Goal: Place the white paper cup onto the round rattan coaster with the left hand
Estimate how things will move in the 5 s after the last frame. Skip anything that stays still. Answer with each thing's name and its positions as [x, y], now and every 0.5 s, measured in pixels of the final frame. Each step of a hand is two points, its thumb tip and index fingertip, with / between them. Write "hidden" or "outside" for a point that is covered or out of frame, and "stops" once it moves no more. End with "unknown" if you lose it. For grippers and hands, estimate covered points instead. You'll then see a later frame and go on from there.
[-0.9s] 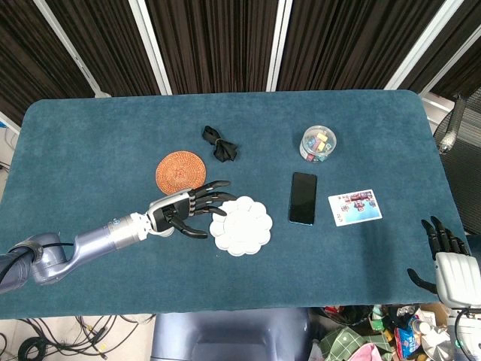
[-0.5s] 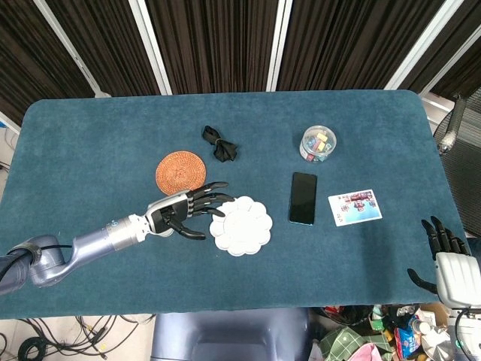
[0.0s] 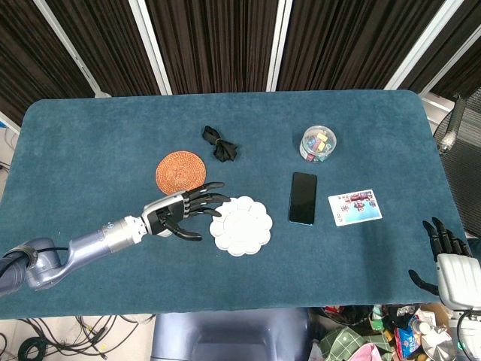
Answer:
white paper cup: [159, 221] [159, 221] [159, 221] [159, 221] [159, 221] [159, 221] [159, 221] [159, 221] [153, 212] [159, 178] [162, 166]
left robot hand: [201, 239]/[224, 184] [200, 243]/[222, 184] [146, 228]/[149, 167] [119, 228]/[113, 177] [135, 240]/[130, 191] [149, 241]/[144, 192] [158, 240]/[155, 193] [161, 235]/[155, 197] [156, 226]/[150, 187] [162, 193]/[153, 155] [166, 179]/[155, 147]

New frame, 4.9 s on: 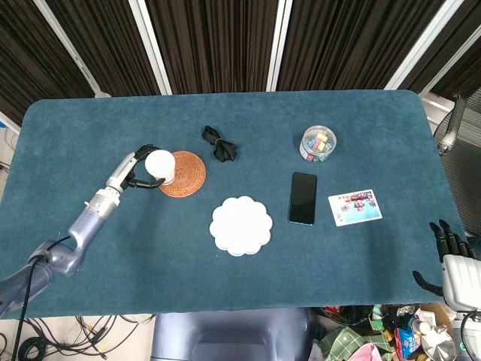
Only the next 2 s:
white paper cup: [160, 166] [168, 166] [174, 170] stops
left robot hand: [165, 180]/[153, 146] [171, 178]/[163, 149] [181, 188]/[179, 152] [170, 190]/[166, 144] [135, 205]/[138, 156]

